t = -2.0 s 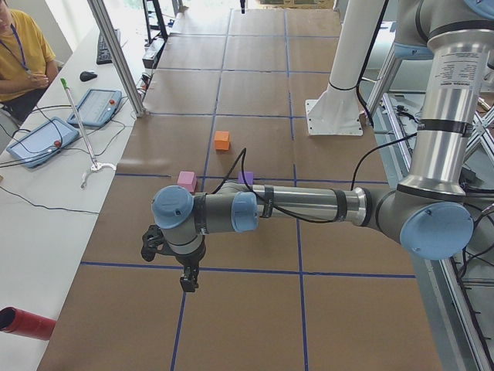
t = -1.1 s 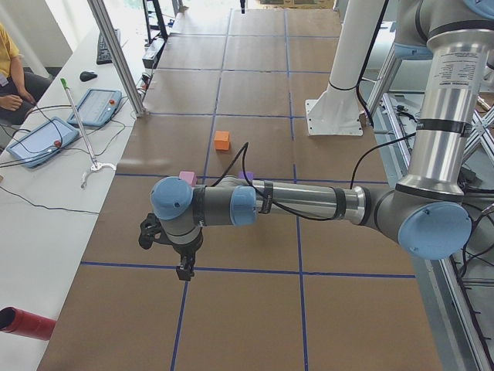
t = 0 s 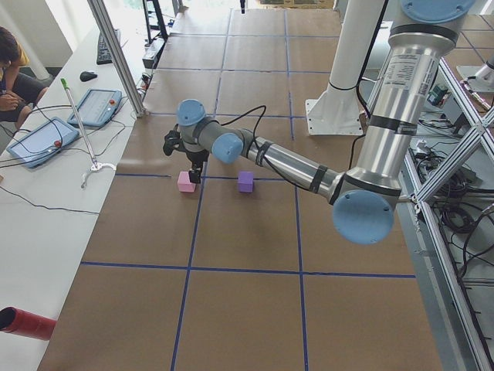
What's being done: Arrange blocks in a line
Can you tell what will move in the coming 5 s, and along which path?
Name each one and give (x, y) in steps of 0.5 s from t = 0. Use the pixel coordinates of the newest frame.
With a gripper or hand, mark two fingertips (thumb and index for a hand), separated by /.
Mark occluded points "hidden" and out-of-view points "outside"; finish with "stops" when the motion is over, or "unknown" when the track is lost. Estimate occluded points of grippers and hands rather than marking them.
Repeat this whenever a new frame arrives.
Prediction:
orange block: hidden hidden hidden (222, 141) (222, 141) (222, 141) (222, 141) (221, 139) (217, 133) (214, 140) (212, 161)
left gripper: (194, 183)/(197, 176) (203, 169)/(205, 163) (212, 155)/(214, 149) (221, 142)/(222, 136) (221, 144)/(222, 137) (222, 145)/(223, 139) (222, 147)/(223, 140) (222, 146)/(222, 140) (219, 141)/(219, 134) (216, 148)/(216, 142) (213, 169)/(214, 162)
hand on the left: (13, 97)/(18, 101) outside outside outside outside (19, 62)/(18, 68) (17, 69)/(15, 75) (8, 78)/(6, 83) (12, 78)/(9, 83) (14, 78)/(11, 83) outside
hand on the right: (15, 97)/(22, 104) (12, 84)/(17, 90) (9, 70)/(13, 76) (7, 57)/(10, 62) (20, 31)/(24, 37) (32, 10)/(36, 16) outside (27, 53)/(37, 59) (38, 51)/(46, 56) (46, 39)/(51, 43) (47, 25)/(51, 29)

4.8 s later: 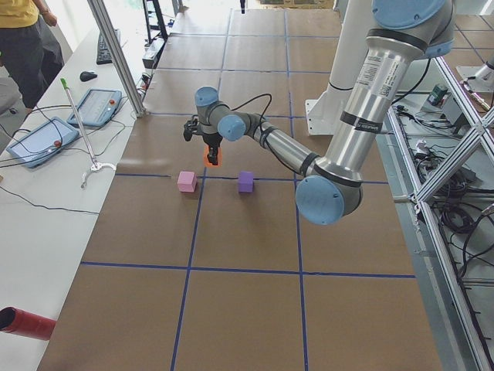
orange block: (212, 157) (211, 168) (210, 179) (214, 181) (216, 182) stops
left gripper: (214, 165)/(215, 158) (212, 176)/(213, 169) (210, 187)/(211, 180) (214, 188)/(215, 182) (216, 189)/(217, 183) (217, 190)/(218, 184) (216, 191)/(217, 184) (216, 192)/(217, 183) (209, 186)/(211, 178) (202, 177)/(203, 170) (185, 197)/(188, 189)
hand on the right: (47, 22)/(52, 26) (46, 31)/(50, 35) (45, 39)/(49, 44) outside outside outside outside (80, 30)/(91, 33) (79, 31)/(90, 34) stops

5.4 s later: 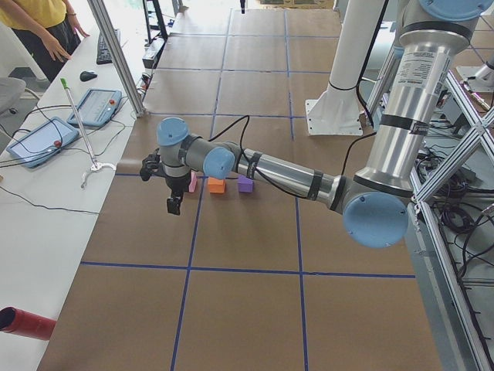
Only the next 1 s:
left gripper: (173, 214)/(177, 206) (171, 242)/(174, 233) (175, 263)/(178, 253)

